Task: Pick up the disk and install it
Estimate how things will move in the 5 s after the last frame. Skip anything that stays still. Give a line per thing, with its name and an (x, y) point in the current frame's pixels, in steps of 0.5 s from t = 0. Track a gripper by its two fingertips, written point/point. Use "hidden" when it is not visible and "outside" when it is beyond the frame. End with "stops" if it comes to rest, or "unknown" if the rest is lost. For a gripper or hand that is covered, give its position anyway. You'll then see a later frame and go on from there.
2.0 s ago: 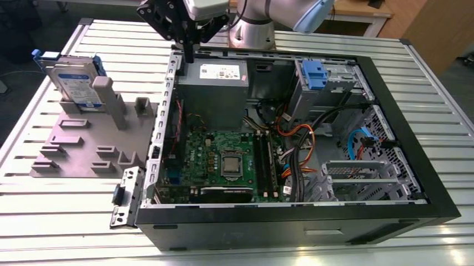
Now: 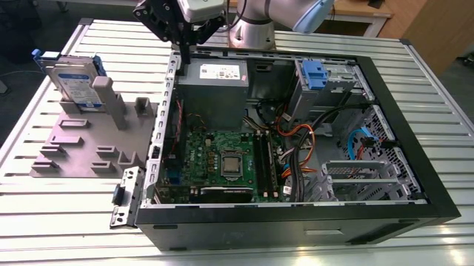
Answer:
gripper: (189, 61)/(189, 61) (188, 61)/(188, 61) (187, 61)/(187, 61) (187, 62)/(186, 62) (187, 62)/(186, 62) (186, 62)/(185, 62) (181, 62)/(181, 62) (176, 62)/(175, 62) (172, 62)/(172, 62) stops

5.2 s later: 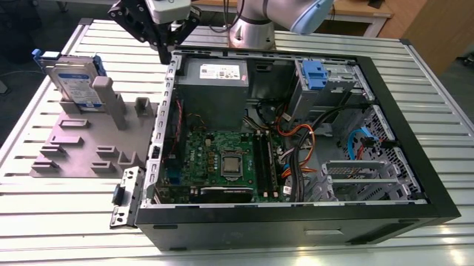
gripper: (169, 61)/(169, 61) (169, 60)/(169, 60) (168, 59)/(168, 59) (166, 59)/(166, 59) (166, 59)/(165, 59) (164, 59)/(163, 59) (161, 59)/(161, 59) (160, 58)/(160, 58) stops

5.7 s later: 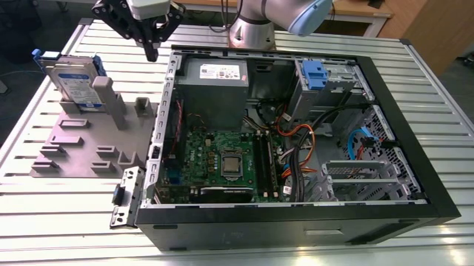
gripper: (156, 58)/(155, 58) (154, 58)/(154, 58) (153, 58)/(152, 58) (151, 58)/(151, 58) (149, 58)/(149, 58) (146, 58)/(145, 58) (141, 57)/(141, 57) stops

